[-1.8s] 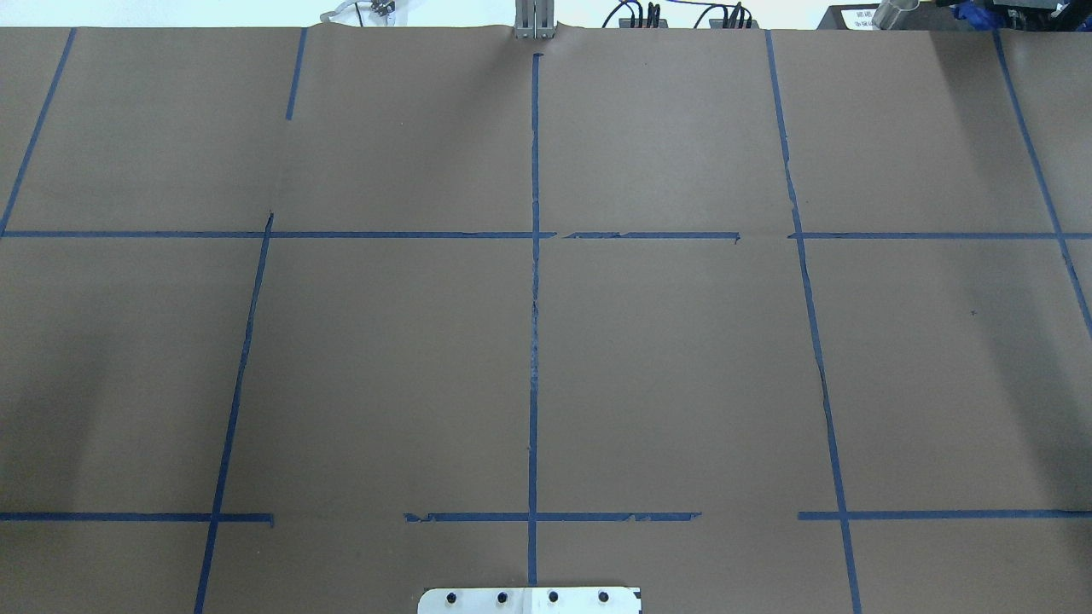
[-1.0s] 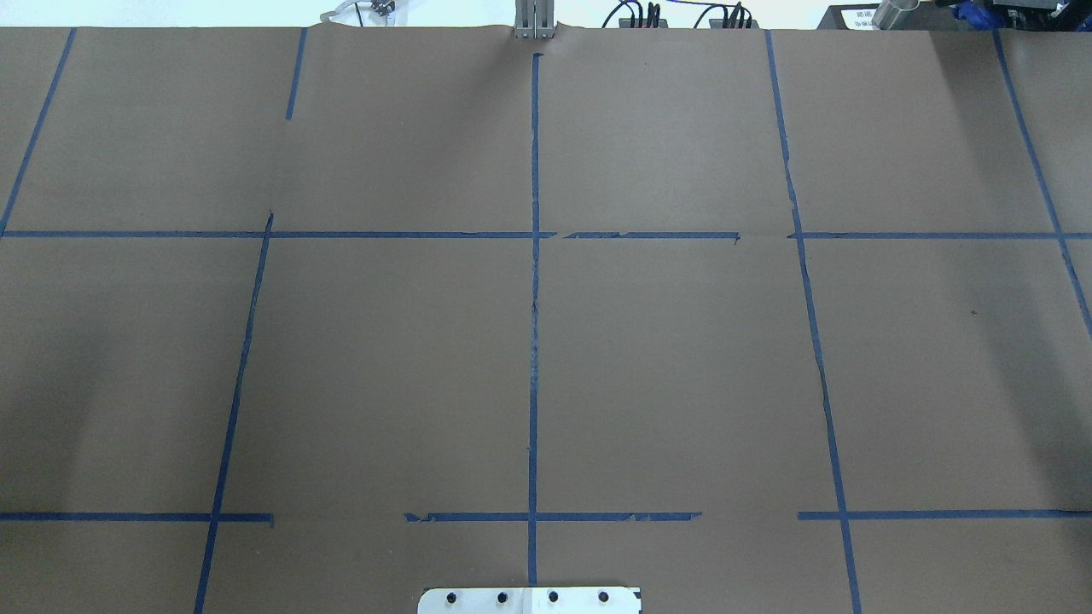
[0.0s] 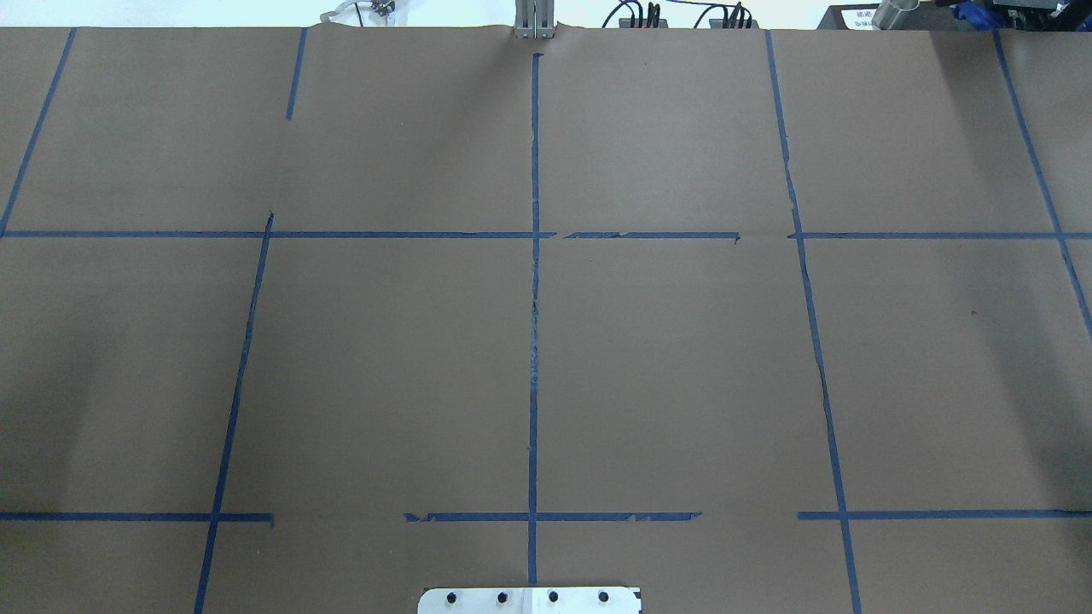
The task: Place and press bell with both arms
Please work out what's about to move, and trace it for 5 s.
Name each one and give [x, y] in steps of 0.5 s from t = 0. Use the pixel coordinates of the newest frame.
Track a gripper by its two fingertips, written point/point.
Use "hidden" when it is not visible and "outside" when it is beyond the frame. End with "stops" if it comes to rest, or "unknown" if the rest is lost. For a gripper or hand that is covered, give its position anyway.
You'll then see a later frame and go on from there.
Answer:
light blue bell: hidden hidden [2, 488] [77, 436] [191, 366] [428, 317] [513, 301] [527, 295] [530, 291] stops
robot's left gripper: outside outside outside/[11, 497] [88, 417]/[127, 420] [237, 336]/[280, 334] [406, 315]/[451, 310] [502, 298]/[546, 293] [516, 294]/[558, 289] [515, 291]/[556, 286] [507, 273]/[566, 267] [481, 241]/[547, 231]

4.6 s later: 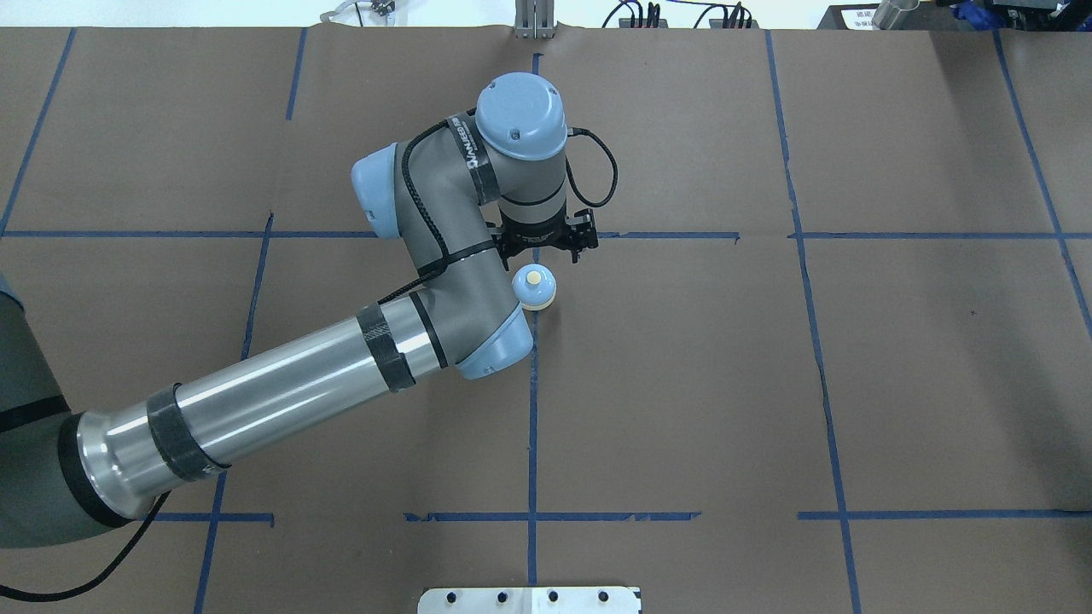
robot's left gripper: [508, 265]/[569, 258] [463, 236]/[529, 226] [342, 228]/[410, 220] [218, 240]/[287, 240] [162, 256]/[233, 258] [155, 258]/[226, 261] [155, 258]/[227, 260] [155, 258]/[227, 259] [155, 258]/[227, 259] [155, 258]/[227, 260] [140, 266]/[212, 269]
robot's right gripper: outside outside [934, 224]/[992, 225] [707, 226]/[767, 243] [568, 272]/[586, 280] [531, 290]/[531, 290] [534, 281]/[534, 281] [527, 274]/[527, 274] [531, 276]/[531, 276] [540, 259]/[540, 259] [666, 224]/[669, 226]

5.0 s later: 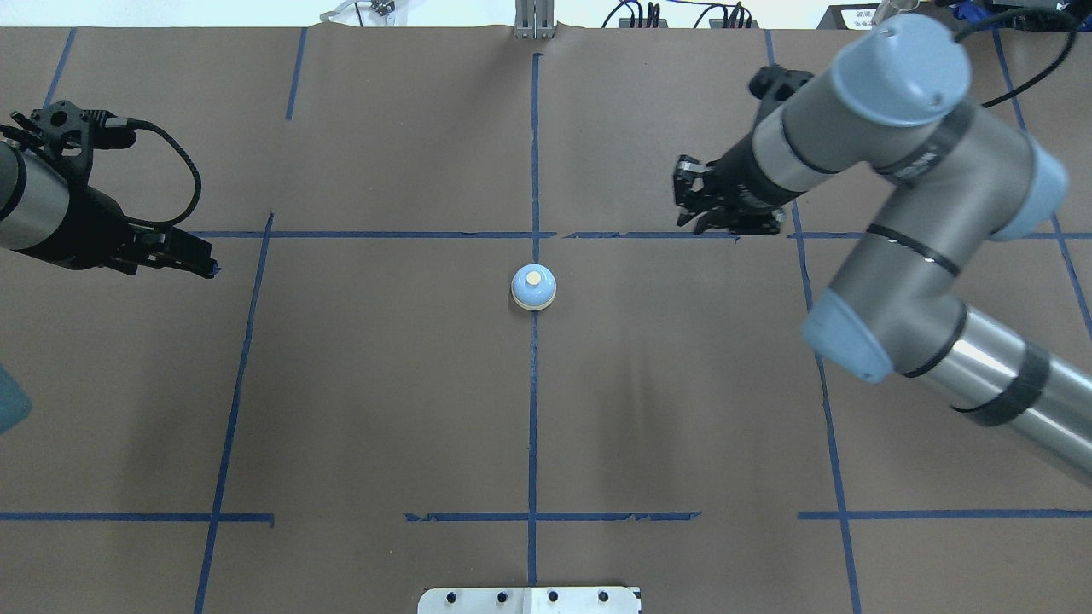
robot's left gripper: [139, 266]/[211, 269] [71, 263]/[144, 274] outside/[3, 284] outside outside outside outside stops
robot's right gripper: [674, 223]/[679, 226] [857, 212]/[911, 232] [1042, 229]/outside outside outside outside outside stops

